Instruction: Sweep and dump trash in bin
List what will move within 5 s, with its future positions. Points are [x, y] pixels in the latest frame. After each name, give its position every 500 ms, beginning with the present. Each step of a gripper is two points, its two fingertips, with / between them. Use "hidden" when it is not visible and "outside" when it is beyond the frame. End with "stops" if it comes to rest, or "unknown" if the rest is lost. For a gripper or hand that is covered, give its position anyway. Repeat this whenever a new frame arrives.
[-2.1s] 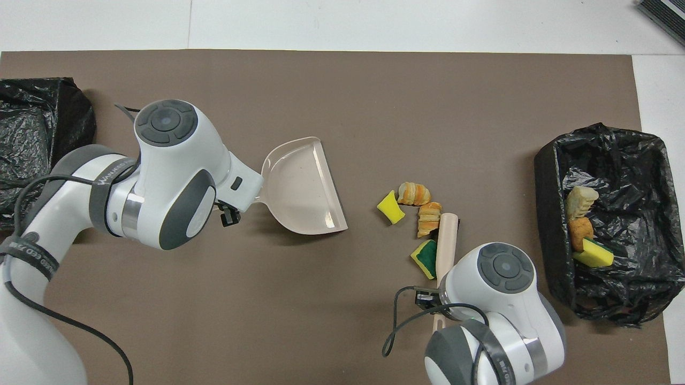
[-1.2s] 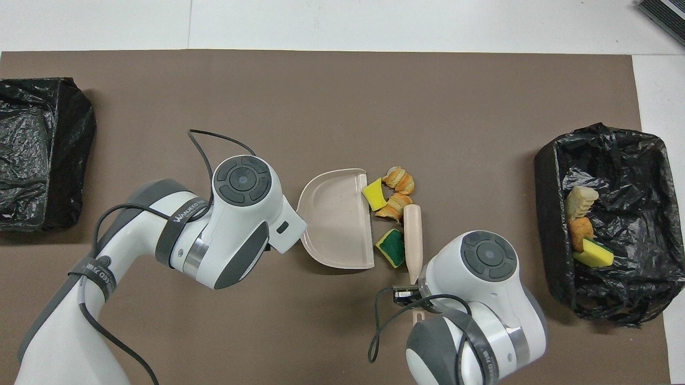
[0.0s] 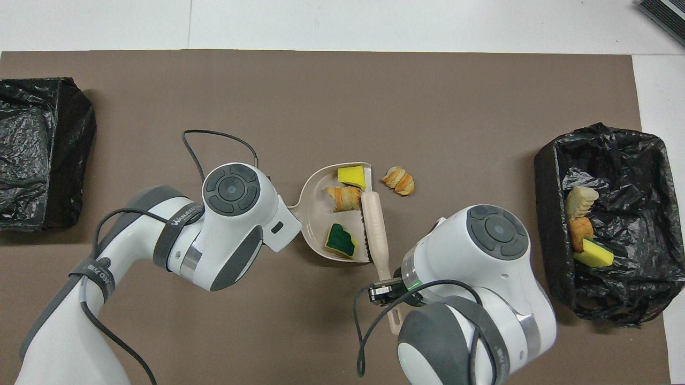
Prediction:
beige dustpan: [331, 212] [328, 206] [327, 203] [327, 204] [326, 203] [321, 198] [312, 191] [303, 187] [302, 189] [259, 165] [179, 137]
beige hand brush: [381, 257] [415, 231] [440, 205] [399, 223] [363, 238] [410, 254] [423, 269] [406, 282] [401, 283] [390, 285] [358, 291]
yellow sponge piece: [351, 175] [343, 170] [336, 167] [338, 168] [329, 172] [328, 170] [321, 163] [314, 159] [315, 160] [274, 135] [195, 105]
green and yellow sponge piece: [340, 241] [340, 235] [339, 231] [341, 232] [335, 235] [332, 229] [322, 223] [312, 219] [310, 221] [273, 201] [198, 177]
small croissant: [398, 181] [398, 181] [395, 182] [367, 196] [334, 211] [335, 206] [326, 200] [317, 196] [317, 198] [279, 175] [205, 149]
small croissant: [344, 198] [339, 192] [334, 188] [333, 190] [312, 197] [308, 191] [299, 183] [291, 179] [292, 180] [251, 157] [173, 131]
robot's left gripper: [268, 219]/[268, 205] [266, 217]/[264, 204] [263, 224]/[261, 211] [265, 225]/[263, 212] [264, 225]/[261, 211] [260, 218]/[258, 204] [241, 205]/[240, 191] [235, 200]/[234, 187] [235, 200]/[235, 186] [194, 183]/[193, 169] [105, 163]/[104, 147]
robot's right gripper: [392, 298]/[380, 300] [450, 267]/[439, 272] [466, 234]/[456, 240] [415, 256]/[406, 261] [381, 275]/[371, 279] [422, 292]/[410, 295] [459, 322]/[446, 324] [417, 325]/[404, 326] [412, 325]/[399, 326] [411, 325]/[399, 326] [360, 331]/[348, 331]

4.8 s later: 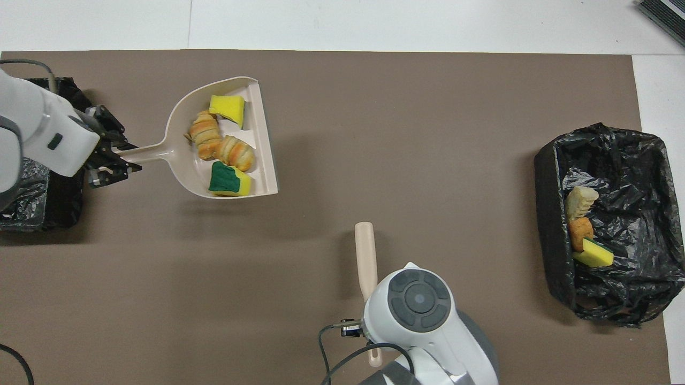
beige dustpan: [211, 140] [115, 131] [43, 147] [4, 158] [2, 158] hidden hidden [43, 136] [92, 128] [179, 115] [236, 114]
beige hand brush: [369, 289] [334, 297] [332, 297] [332, 295] [334, 293] stops
yellow sponge piece: [227, 108] [130, 99] [50, 115] [6, 129] [12, 126] [33, 120] [32, 119] hidden hidden hidden [32, 119]
green and yellow sponge piece: [229, 180] [135, 170] [55, 187] [7, 197] [4, 190] [12, 178] [23, 181] stops
small croissant: [236, 153] [142, 142] [59, 157] [10, 168] [12, 162] [34, 148] [38, 148] hidden [41, 148] hidden [41, 148]
small croissant: [204, 134] [108, 124] hidden hidden hidden [8, 133] [11, 133] hidden [12, 133] hidden [10, 133]
robot's left gripper: [137, 167]/[136, 151] [34, 160]/[31, 144] outside outside outside outside outside outside outside [120, 153]/[111, 140] [216, 170]/[201, 165]
robot's right gripper: [378, 328]/[366, 329] [337, 335]/[326, 336] [337, 334]/[326, 335] [338, 333]/[327, 334] [340, 331]/[328, 332] [341, 329]/[330, 330] [350, 324]/[317, 327] [388, 258]/[348, 268] [460, 208]/[416, 215] [553, 180]/[500, 182] [609, 179]/[549, 178]

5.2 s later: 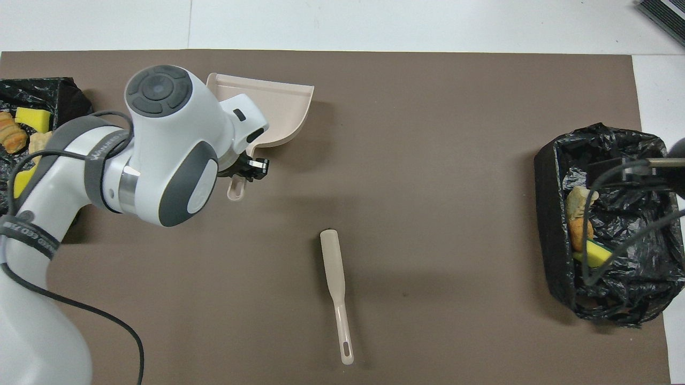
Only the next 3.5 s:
beige dustpan: [257, 115] [302, 130] [322, 142] stops
robot's left gripper: [250, 175]/[235, 173] [304, 183]/[290, 182] [323, 192]/[310, 192] [316, 185]/[275, 192] [233, 156]/[189, 162] [128, 159]/[80, 157] [77, 176]/[19, 173] [65, 189]/[6, 186]
robot's right gripper: [661, 188]/[595, 184] outside/[646, 202] outside/[626, 200] [681, 205]/[620, 201] [675, 206]/[615, 202] [673, 217]/[613, 213] stops

